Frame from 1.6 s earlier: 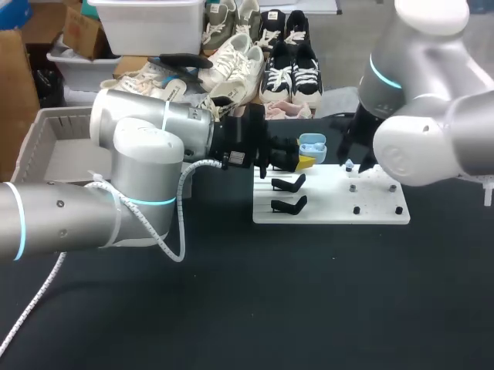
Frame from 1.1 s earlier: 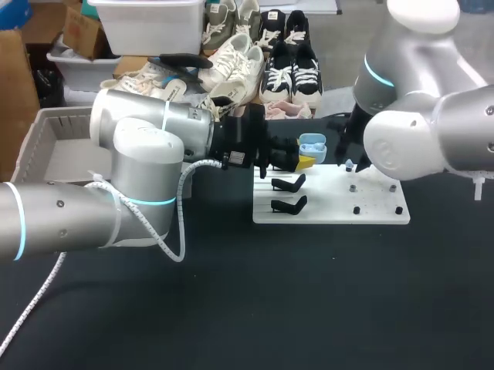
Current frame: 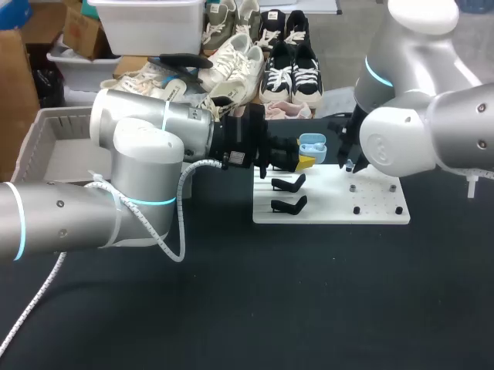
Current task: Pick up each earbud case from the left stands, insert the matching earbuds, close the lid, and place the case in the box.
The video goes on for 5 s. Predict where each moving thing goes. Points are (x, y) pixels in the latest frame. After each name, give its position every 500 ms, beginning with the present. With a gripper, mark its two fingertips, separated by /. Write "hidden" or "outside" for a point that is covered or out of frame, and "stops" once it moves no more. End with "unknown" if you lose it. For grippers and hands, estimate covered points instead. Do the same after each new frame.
light blue earbud: (349, 165) (349, 164) (350, 161) (353, 151) (358, 140) (357, 139) (349, 144) (325, 152) (318, 151) (312, 150) (310, 148)
robot's right gripper: (345, 166)/(354, 170) (346, 168)/(353, 170) (346, 165)/(352, 167) (350, 154)/(356, 156) (357, 144)/(364, 146) (356, 137)/(364, 138) (344, 144)/(352, 143) (321, 151)/(328, 149) (312, 150)/(319, 148) (308, 147)/(314, 145) (305, 147)/(312, 145)

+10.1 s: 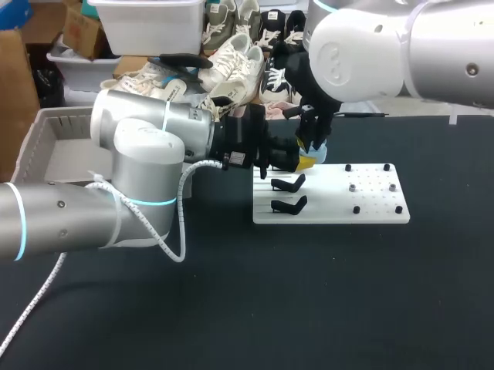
light blue earbud case: (313, 149) (313, 149) (313, 149) (313, 149) (313, 149) (313, 149) (307, 141) (295, 126) (246, 122) (182, 129) (163, 147)
robot's left gripper: (312, 152)/(313, 161) (311, 152)/(313, 161) (312, 152)/(313, 161) (311, 152)/(313, 161) (311, 152)/(313, 161) (312, 152)/(313, 161) (311, 152)/(313, 161) (305, 137)/(306, 146) (243, 115)/(246, 125) (172, 130)/(177, 140) (155, 144)/(159, 152)
robot's right gripper: (307, 149)/(313, 147) (305, 148)/(313, 146) (304, 149)/(314, 145) (305, 129)/(317, 126) (316, 123)/(328, 121) (314, 133)/(325, 131) (314, 135)/(326, 133) (346, 114)/(365, 116) (359, 127)/(378, 131) (356, 137)/(376, 142) (356, 147)/(377, 153)

